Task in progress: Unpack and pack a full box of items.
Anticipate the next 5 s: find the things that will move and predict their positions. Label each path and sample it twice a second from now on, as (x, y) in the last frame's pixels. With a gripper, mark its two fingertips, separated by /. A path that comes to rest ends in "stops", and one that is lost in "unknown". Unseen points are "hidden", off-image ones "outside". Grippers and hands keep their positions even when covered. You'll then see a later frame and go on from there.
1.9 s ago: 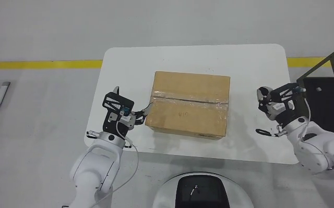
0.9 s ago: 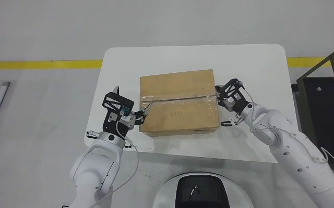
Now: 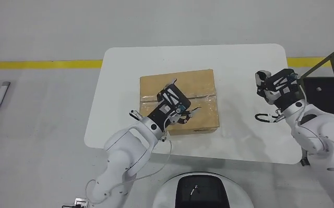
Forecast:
clear packing tape strip: (178, 98) (178, 98) (178, 98) (178, 98) (178, 98) (173, 98) (135, 91) (112, 96) (109, 98) (109, 99) (105, 94)
robot's left gripper: (172, 78)/(201, 110) (187, 85)/(212, 118) (198, 85)/(211, 108) (201, 89)/(209, 106) (202, 93)/(206, 107) (201, 93)/(201, 93) (128, 73)/(128, 73) (75, 95)/(75, 95) (49, 98)/(84, 98) (37, 103)/(82, 98) (29, 100)/(72, 90)
robot's right gripper: (256, 73)/(256, 73) (267, 75)/(267, 75) (265, 79)/(266, 79) (263, 78)/(264, 78) (264, 79)/(264, 78) (262, 79)/(263, 79) (257, 81)/(257, 80) (249, 81)/(250, 81) (251, 81)/(251, 81) (239, 75)/(239, 75) (208, 102)/(208, 102)

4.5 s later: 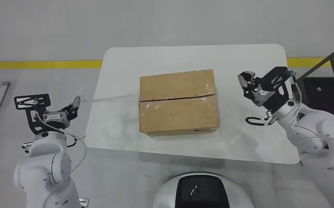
brown cardboard box: (178, 103) (178, 103) (178, 103) (178, 103) (178, 103) (178, 103) (178, 103) (181, 107) (185, 113) (186, 106) (185, 101)
clear packing tape strip: (109, 99) (105, 94) (114, 101) (118, 102) (123, 103) (123, 103) (123, 103) (122, 105) (122, 107) stops
robot's left gripper: (37, 103)/(82, 98) (29, 100)/(72, 90) (23, 97)/(64, 86) (92, 77)/(132, 85) (162, 85)/(191, 110) (162, 79)/(183, 106) (167, 72)/(179, 98) (180, 87)/(180, 88) (184, 84)/(188, 93) (177, 44)/(189, 79) (179, 41)/(187, 73)
robot's right gripper: (239, 75)/(239, 75) (208, 102)/(208, 102) (208, 101)/(208, 101) (232, 85)/(232, 85) (255, 83)/(255, 83) (260, 86)/(261, 86) (259, 86)/(260, 86) (256, 85)/(256, 85) (258, 84)/(258, 84) (263, 85)/(263, 85) (268, 87)/(268, 86)

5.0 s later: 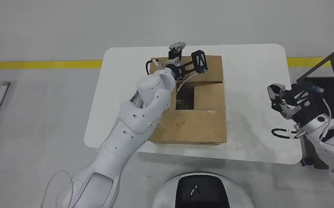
robot's left gripper: (179, 41)/(187, 73) (173, 35)/(188, 68) (138, 70)/(172, 95) (127, 81)/(164, 105) (127, 81)/(164, 105) (127, 81)/(164, 105) (127, 81)/(164, 105) (127, 81)/(164, 105) (127, 81)/(164, 105) (127, 81)/(164, 105) (127, 78)/(167, 102)
robot's right gripper: (268, 87)/(268, 86) (265, 82)/(265, 82) (237, 101)/(237, 101) (236, 101)/(236, 101) (221, 111)/(225, 104) (217, 117)/(218, 113) (222, 112)/(223, 109) (215, 124)/(218, 116) (209, 131)/(211, 127) (213, 117)/(213, 116) (220, 96)/(220, 95)

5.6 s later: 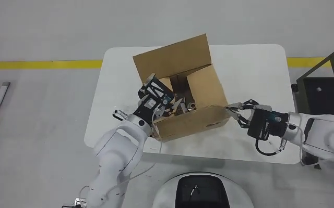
brown cardboard box: (182, 90) (183, 90) (184, 93) (186, 97) (187, 101) (187, 101) (177, 103) (177, 103) (176, 104) (178, 105) (185, 107)
clear plastic bottle with blue label: (183, 110) (183, 111) (183, 111) (183, 111) (183, 111) (183, 111) (174, 112) (174, 112) (174, 112) (176, 113) (180, 113)
round metal flange: (192, 107) (192, 107) (193, 107) (193, 107) (193, 107) (193, 107) (186, 111) hidden hidden hidden (193, 113)
robot's left gripper: (150, 74)/(182, 101) (166, 84)/(192, 117) (180, 97)/(201, 137) (165, 94)/(191, 130) (159, 90)/(188, 123) (159, 90)/(188, 123) (159, 90)/(188, 122) (166, 90)/(187, 118) (154, 88)/(169, 113) (159, 97)/(159, 98) (161, 94)/(161, 94)
robot's right gripper: (224, 106)/(225, 105) (228, 111)/(243, 84) (229, 112)/(237, 91) (219, 126)/(219, 126) (222, 118)/(223, 118) (233, 108)/(233, 107) (216, 122)/(217, 121) (234, 110)/(234, 110) (235, 108)/(235, 108) (230, 97)/(230, 96) (217, 103)/(217, 103)

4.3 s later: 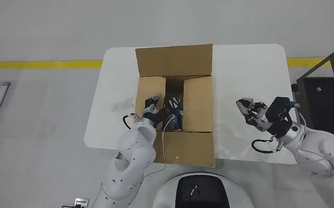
brown cardboard box: (175, 105) (182, 106) (184, 107) (179, 107) stops
clear plastic bottle with blue label: (174, 113) (178, 113) stops
robot's left gripper: (155, 92)/(164, 106) (161, 95)/(161, 96) (147, 83)/(163, 96) (106, 73)/(139, 94) (100, 82)/(130, 101) (103, 70)/(141, 91) (175, 91)/(206, 119) (178, 98)/(207, 119) (180, 103)/(205, 112) (183, 109)/(204, 109) (187, 107)/(205, 105)
robot's right gripper: (236, 101)/(236, 101) (221, 98)/(221, 98) (213, 107)/(214, 107) (213, 106)/(214, 106) (215, 107)/(215, 107) (230, 90)/(230, 90) (255, 91)/(255, 91) (250, 102)/(250, 102) (238, 109)/(238, 109) (228, 115)/(229, 114) (225, 112)/(225, 112)

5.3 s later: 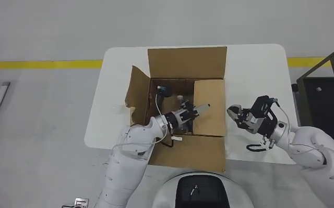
robot's left gripper: (192, 106)/(210, 106) (184, 110)/(206, 110) (202, 106)/(217, 105) (237, 120)/(261, 130) (246, 129)/(273, 144) (243, 129)/(270, 144) (215, 108)/(239, 116) (207, 106)/(229, 111) (192, 101)/(218, 107) (166, 94)/(196, 105) (166, 98)/(195, 110)
robot's right gripper: (227, 110)/(227, 109) (226, 112)/(226, 112) (232, 103)/(232, 103) (262, 83)/(271, 78) (258, 82)/(264, 78) (245, 93)/(247, 92) (243, 96)/(243, 96) (243, 96)/(243, 96) (243, 97)/(243, 97) (244, 97)/(244, 97) (249, 93)/(249, 93)

